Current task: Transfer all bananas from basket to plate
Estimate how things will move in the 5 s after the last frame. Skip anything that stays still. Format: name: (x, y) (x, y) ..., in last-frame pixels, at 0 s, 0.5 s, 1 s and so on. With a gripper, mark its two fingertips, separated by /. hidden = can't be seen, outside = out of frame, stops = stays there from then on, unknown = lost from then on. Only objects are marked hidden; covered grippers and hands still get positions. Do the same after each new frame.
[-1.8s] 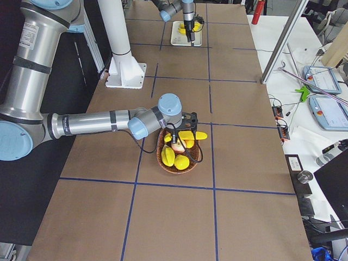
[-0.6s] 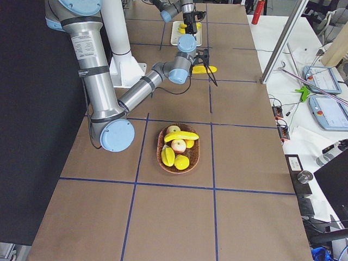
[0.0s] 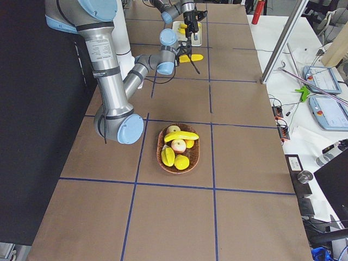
yellow banana: (191, 58) (187, 54) (186, 53) (184, 53) (184, 53) (188, 46) (194, 37) (194, 31) (191, 30) (189, 33) (188, 35)
robot's left gripper: (190, 45)/(196, 42) (189, 50)/(196, 47) (185, 53)/(191, 51) (183, 55)/(188, 53) (185, 57)/(187, 56) (188, 54)/(191, 54) (197, 41)/(198, 42) (194, 32)/(195, 33) (192, 31)/(193, 32) (189, 34)/(190, 35) (188, 32)/(190, 35)
robot's right gripper: (178, 57)/(178, 63) (174, 53)/(175, 59) (172, 52)/(173, 57) (172, 52)/(173, 57) (171, 50)/(172, 59) (171, 46)/(172, 59) (173, 45)/(174, 59) (179, 49)/(178, 62) (180, 51)/(180, 64) (180, 52)/(180, 65) (181, 56)/(181, 69)

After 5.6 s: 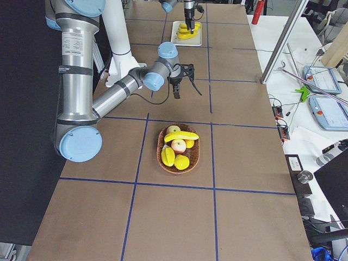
yellow banana: (181, 135) (181, 135) (181, 135) (181, 135) (181, 135) (183, 129) (187, 117) (191, 105) (192, 86) (191, 67) (184, 61)
robot's left gripper: (188, 32)/(191, 35) (187, 37)/(192, 41) (187, 38)/(191, 42) (187, 39)/(191, 43) (187, 40)/(191, 44) (187, 41)/(191, 44) (187, 41)/(191, 44) (187, 41)/(191, 44) (187, 46)/(191, 48) (187, 50)/(193, 47) (187, 49)/(193, 45)
robot's right gripper: (178, 85)/(179, 98) (180, 105)/(179, 118) (177, 122)/(178, 135) (176, 129)/(177, 142) (173, 130)/(174, 142) (173, 135)/(173, 141) (175, 131)/(175, 136) (180, 109)/(179, 114) (188, 77)/(187, 82) (180, 65)/(179, 71) (172, 60)/(172, 65)

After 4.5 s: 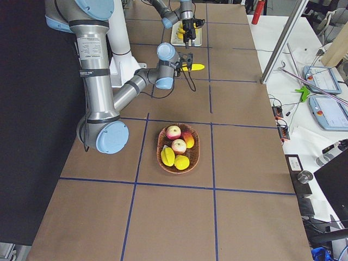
yellow banana: (192, 67) (185, 61) (182, 56) (182, 53) (182, 52) (182, 52) (189, 49) (193, 43) (193, 35) (191, 36) (189, 39)
robot's left gripper: (187, 50)/(193, 47) (187, 49)/(193, 45) (185, 53)/(191, 50) (181, 57)/(187, 54) (182, 58)/(185, 56) (184, 57)/(185, 56) (192, 54)/(195, 53) (199, 43)/(201, 44) (195, 38)/(196, 40) (193, 38)/(194, 40) (192, 32)/(195, 37)
robot's right gripper: (181, 66)/(180, 71) (173, 60)/(173, 65) (171, 55)/(171, 60) (171, 52)/(171, 57) (171, 52)/(171, 57) (170, 47)/(170, 58) (171, 43)/(170, 57) (176, 41)/(175, 56) (185, 54)/(184, 67) (190, 63)/(190, 76) (196, 73)/(196, 86)

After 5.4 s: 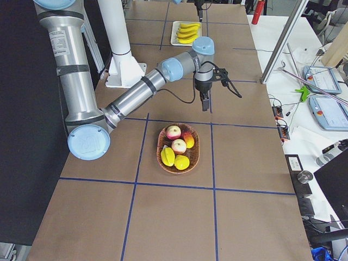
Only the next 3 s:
robot's left gripper: (198, 18)/(200, 23) (202, 0)/(201, 6) outside/(195, 2) outside/(194, 0) stops
robot's right gripper: (202, 96)/(204, 110) (202, 132)/(206, 148) (198, 148)/(203, 166) (198, 164)/(202, 184) (193, 175)/(195, 196) (192, 176)/(191, 197) (194, 174)/(194, 195)

